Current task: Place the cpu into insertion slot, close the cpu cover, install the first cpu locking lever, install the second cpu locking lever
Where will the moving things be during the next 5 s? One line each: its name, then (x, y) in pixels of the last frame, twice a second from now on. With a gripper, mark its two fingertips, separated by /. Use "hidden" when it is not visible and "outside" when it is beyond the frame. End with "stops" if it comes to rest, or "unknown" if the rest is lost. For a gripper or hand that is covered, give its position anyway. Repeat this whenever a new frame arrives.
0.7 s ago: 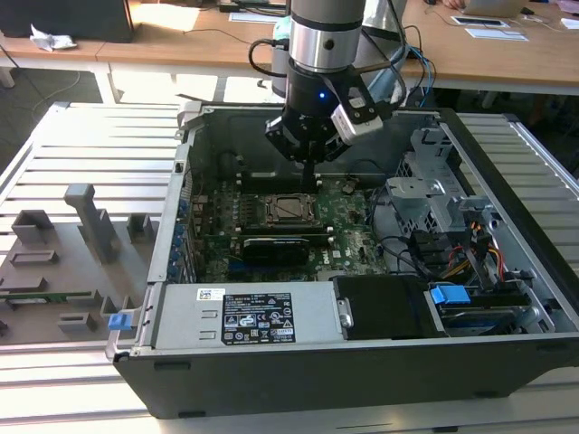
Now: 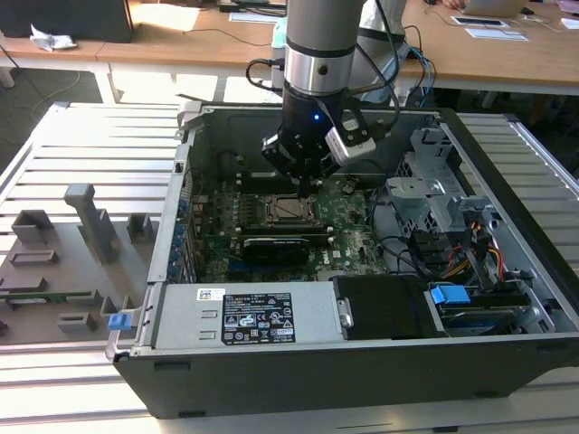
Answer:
thin metal cpu locking lever: (294, 214) (294, 214) (294, 214) (294, 215) (293, 216) (292, 219) (290, 223) stops
black robot gripper: (300, 197)/(306, 197) (295, 201)/(301, 201) (291, 205)/(296, 205) (287, 211)/(292, 211) (282, 218)/(287, 218) (275, 225)/(280, 225) (268, 231)/(273, 231) (262, 231)/(268, 231) (258, 232)/(263, 232) stops

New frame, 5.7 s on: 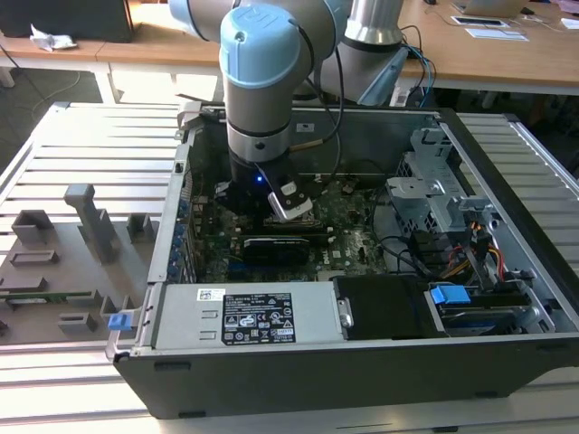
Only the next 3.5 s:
black robot gripper: (255, 232)/(261, 232) (256, 230)/(262, 230) (258, 225)/(264, 225) (262, 218)/(267, 218) (270, 215)/(275, 215) (280, 213)/(286, 213) (286, 209)/(292, 209) (290, 206)/(296, 206)

